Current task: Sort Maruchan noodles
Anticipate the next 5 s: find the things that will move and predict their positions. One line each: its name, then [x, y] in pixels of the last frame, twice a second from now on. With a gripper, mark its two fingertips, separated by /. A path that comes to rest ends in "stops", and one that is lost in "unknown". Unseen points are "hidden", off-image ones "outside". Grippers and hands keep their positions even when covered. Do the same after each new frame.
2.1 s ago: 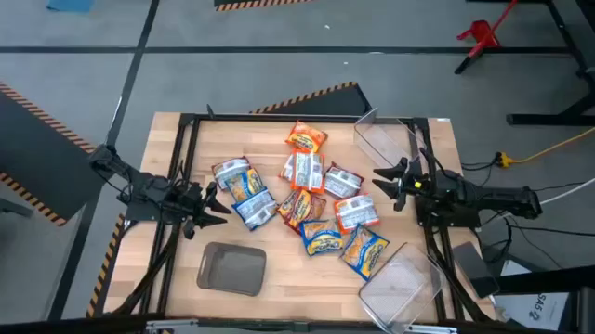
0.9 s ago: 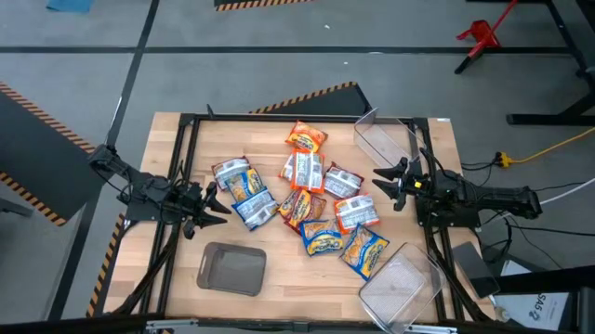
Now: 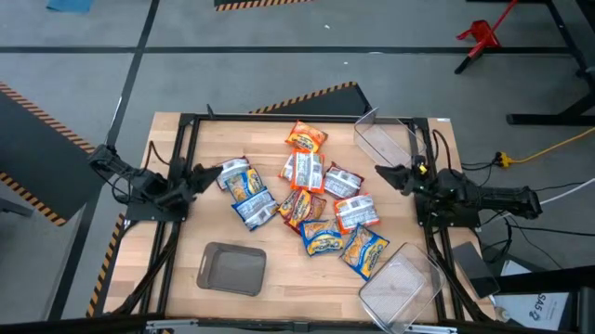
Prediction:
orange noodle packet: [356, 213] [356, 213] [356, 213] [356, 213] [356, 213] [356, 213] [355, 213] [353, 213] [349, 211] [355, 234] [376, 265]
robot's left gripper: [222, 166]/[221, 168] [216, 156]/[215, 156] [202, 140]/[201, 142] stops
robot's right gripper: [376, 168]/[375, 166] [383, 165]/[382, 160] [384, 200]/[394, 189] [373, 216]/[384, 199] [373, 227]/[382, 210] [366, 226]/[374, 209] [372, 220]/[376, 215] [366, 217]/[366, 217] [357, 210]/[357, 210] [360, 230]/[360, 230] [398, 276]/[398, 276]

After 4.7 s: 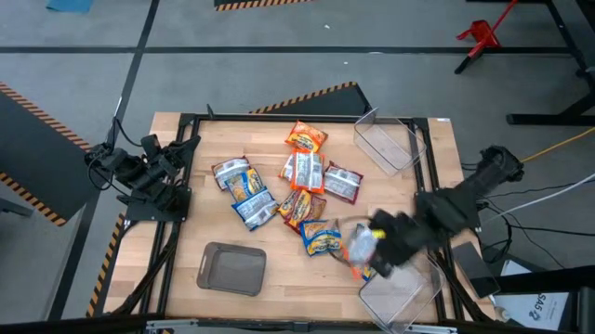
orange noodle packet: [361, 250] [386, 276] [403, 289] [407, 285] [404, 281] stops
robot's right gripper: [375, 256]/[375, 256] [405, 283]/[405, 283] [409, 290]/[409, 290] [421, 285]/[421, 285] [411, 298]/[420, 283] [394, 277]/[407, 263] [352, 235]/[362, 218] [335, 244]/[342, 226] [332, 246]/[339, 228] [335, 237]/[336, 235] [334, 236]/[334, 236]

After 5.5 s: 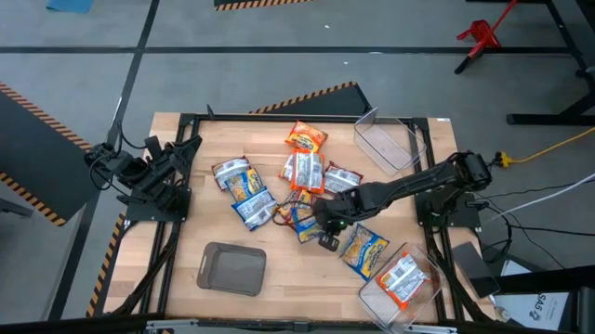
blue noodle packet: [310, 222] [278, 240] [247, 259] [232, 271] [247, 276] stops
dark red and yellow noodle packet: [303, 208] [303, 208] [303, 208] [303, 208] [303, 208] [303, 208] [303, 208] [303, 208] [303, 208] [302, 207] [305, 193]
robot's right gripper: [321, 227]/[321, 227] [280, 217]/[280, 217] [244, 249]/[244, 249] [248, 266]/[248, 266] [258, 271]/[258, 267] [267, 265]/[267, 249] [293, 234]/[293, 216] [295, 235]/[291, 213] [297, 228]/[295, 213] [297, 222]/[296, 221] [287, 211]/[287, 211]

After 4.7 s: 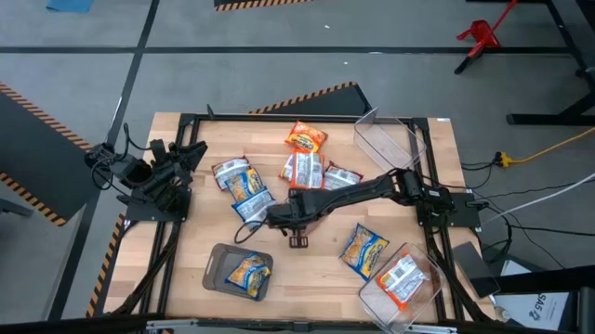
dark red and yellow noodle packet: [301, 207] [308, 183] [314, 160] [343, 127] [379, 124] [381, 136] [377, 140] stops
robot's right gripper: [292, 221]/[292, 221] [289, 195]/[289, 195] [316, 148]/[316, 148] [341, 109]/[341, 109] [374, 105]/[374, 105] [381, 129]/[381, 129] [375, 131]/[375, 131] [368, 124]/[376, 121] [332, 129]/[342, 121] [328, 161]/[339, 155] [328, 166]/[338, 160]

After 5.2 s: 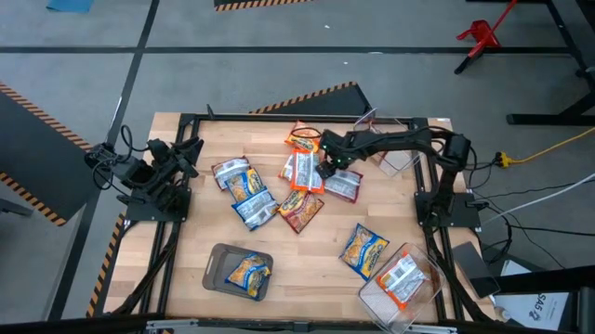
dark red and white noodle packet: [343, 183] [345, 192] [342, 192] [343, 193] [345, 194] [346, 192] [342, 186] [346, 171] [378, 146] [393, 145] [397, 148]
robot's right gripper: [327, 171]/[337, 165] [335, 174]/[342, 169] [331, 166]/[332, 165] [334, 181]/[345, 173] [330, 184]/[348, 178] [336, 182]/[342, 180] [333, 181]/[334, 181] [336, 158]/[336, 158] [379, 128]/[379, 128] [390, 132]/[390, 132] [394, 135]/[395, 135]

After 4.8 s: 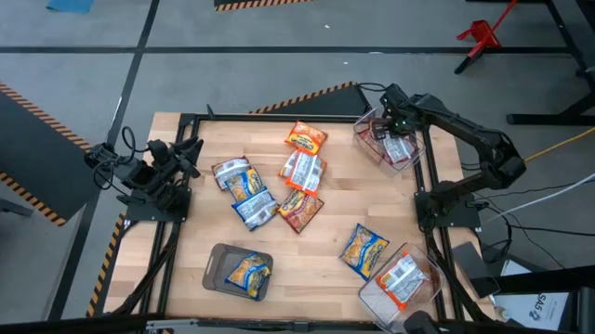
robot's right gripper: [393, 134]/[394, 134] [395, 136]/[395, 136] [390, 137]/[399, 135] [349, 124]/[358, 122] [298, 162]/[304, 153] [284, 187]/[286, 164] [292, 192]/[292, 171] [297, 183]/[297, 165] [302, 178]/[302, 175] [297, 172]/[297, 172] [293, 172]/[293, 172]

